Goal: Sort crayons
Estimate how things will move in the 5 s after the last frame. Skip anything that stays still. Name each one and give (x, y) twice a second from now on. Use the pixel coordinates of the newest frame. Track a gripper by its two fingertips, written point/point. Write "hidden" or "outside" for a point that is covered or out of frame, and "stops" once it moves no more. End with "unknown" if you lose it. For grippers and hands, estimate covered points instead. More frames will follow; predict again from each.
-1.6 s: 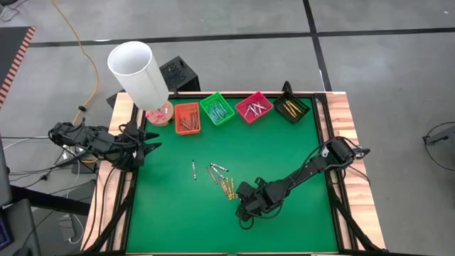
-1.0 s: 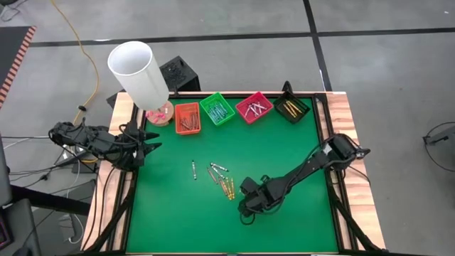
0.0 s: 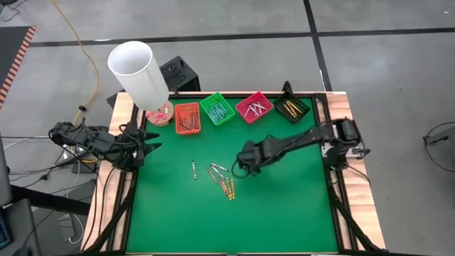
robot's right gripper: (259, 153)/(259, 153) (283, 123)/(283, 123) (288, 103)/(288, 103) (289, 108)/(289, 108) (288, 108)/(290, 107) (274, 106)/(276, 105) (248, 143)/(250, 141) (237, 174)/(239, 172) (231, 182)/(233, 180) (232, 184)/(235, 182) (233, 185)/(235, 183)

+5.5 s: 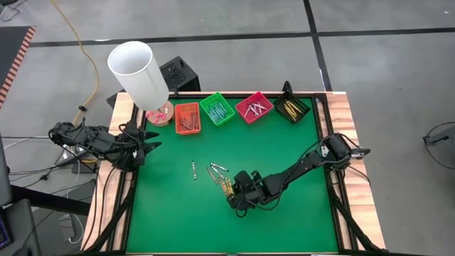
robot's right gripper: (231, 187)/(234, 185) (230, 188)/(232, 186) (230, 188)/(232, 186) (232, 189)/(234, 186) (241, 194)/(242, 191) (246, 195)/(248, 193) (249, 197)/(249, 195) (249, 189)/(249, 189) (260, 155)/(260, 155) (278, 122)/(278, 122) (290, 108)/(290, 108)

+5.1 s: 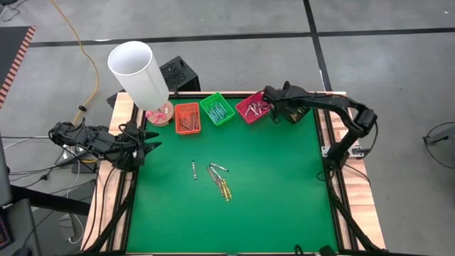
robot's right gripper: (289, 108)/(289, 108) (291, 111)/(291, 111) (288, 110)/(291, 109) (265, 108)/(267, 107) (234, 157)/(236, 154) (223, 179)/(225, 176) (227, 185)/(229, 182) (229, 188)/(231, 186) (227, 189)/(229, 186) (226, 191)/(228, 189) (230, 196)/(231, 193)

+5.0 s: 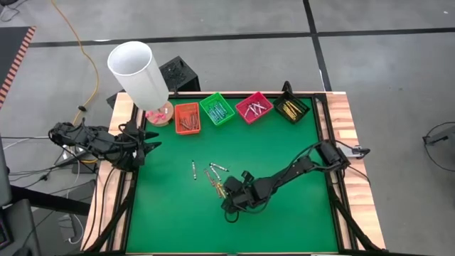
yellow crayon: (224, 191) (223, 191) (224, 190) (225, 188) hidden hidden hidden hidden (287, 109) hidden hidden
robot's right gripper: (230, 196)/(231, 193) (231, 196)/(233, 193) (234, 191)/(234, 191) (238, 177)/(239, 177) (264, 148)/(264, 148) (285, 124)/(285, 124) (292, 110)/(292, 110) (293, 106)/(294, 106) (293, 110)/(294, 110) (291, 111)/(292, 111) (289, 110)/(292, 109)

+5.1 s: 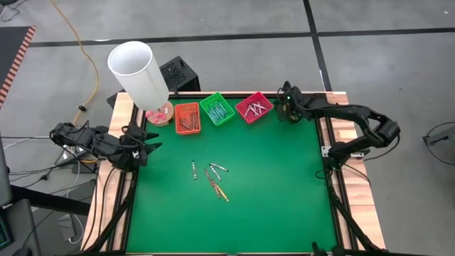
robot's right gripper: (288, 108)/(291, 107) (264, 103)/(267, 101) (237, 144)/(239, 141) (229, 177)/(230, 173) (228, 185)/(229, 182) (230, 189)/(231, 185) (222, 190)/(223, 187) (226, 186)/(228, 183) (224, 182)/(226, 179) (223, 194)/(225, 191) (223, 198)/(225, 195)

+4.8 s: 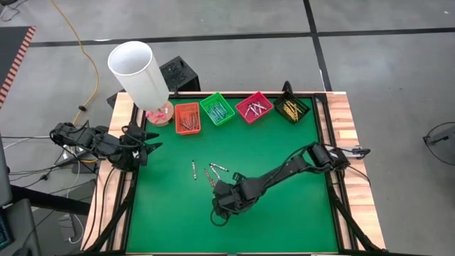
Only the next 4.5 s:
brown crayon: (216, 188) (216, 188) (214, 190) (207, 195) (201, 199) (197, 202) stops
brown crayon: (209, 178) (209, 178) (207, 178) (203, 178) (199, 178) stops
robot's right gripper: (223, 197)/(225, 194) (224, 197)/(226, 193) (227, 198)/(230, 193) (229, 192)/(229, 192) (234, 177)/(234, 177) (248, 146)/(248, 146) (280, 124)/(280, 124) (290, 111)/(290, 111) (294, 107)/(294, 107) (293, 109)/(294, 109)

